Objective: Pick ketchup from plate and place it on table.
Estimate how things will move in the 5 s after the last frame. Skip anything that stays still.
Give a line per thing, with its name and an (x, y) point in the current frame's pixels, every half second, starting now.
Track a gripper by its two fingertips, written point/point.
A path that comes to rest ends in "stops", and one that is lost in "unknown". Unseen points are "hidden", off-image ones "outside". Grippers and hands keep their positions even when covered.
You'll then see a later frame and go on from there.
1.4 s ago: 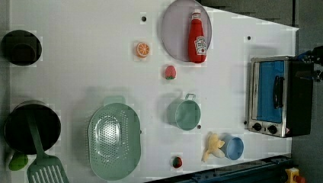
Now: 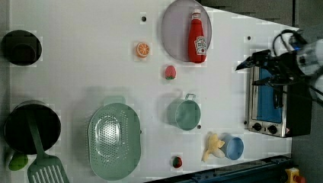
red ketchup bottle: (197, 38) (197, 38) (197, 38) (197, 38) (197, 37) (196, 34) (198, 33) (221, 30) (277, 30) (274, 67) (242, 88)
black robot gripper: (236, 69)/(253, 83) (220, 61)/(237, 71) (204, 47)/(222, 54) (191, 41)/(208, 44) (186, 40)/(202, 43) (186, 38)/(200, 40) (189, 37)/(202, 39) (211, 31)/(225, 34) (264, 31)/(277, 35) (262, 67)/(275, 69) (232, 88)/(245, 90)

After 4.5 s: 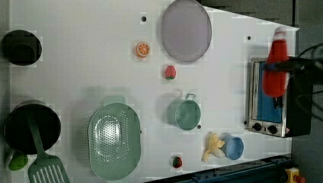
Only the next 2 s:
red ketchup bottle: (276, 66) (242, 88) (229, 92) (217, 97) (210, 100)
black robot gripper: (263, 66)/(277, 68) (232, 88)/(245, 90) (232, 85)/(247, 89) (233, 82)/(249, 88) (234, 80)/(249, 87)

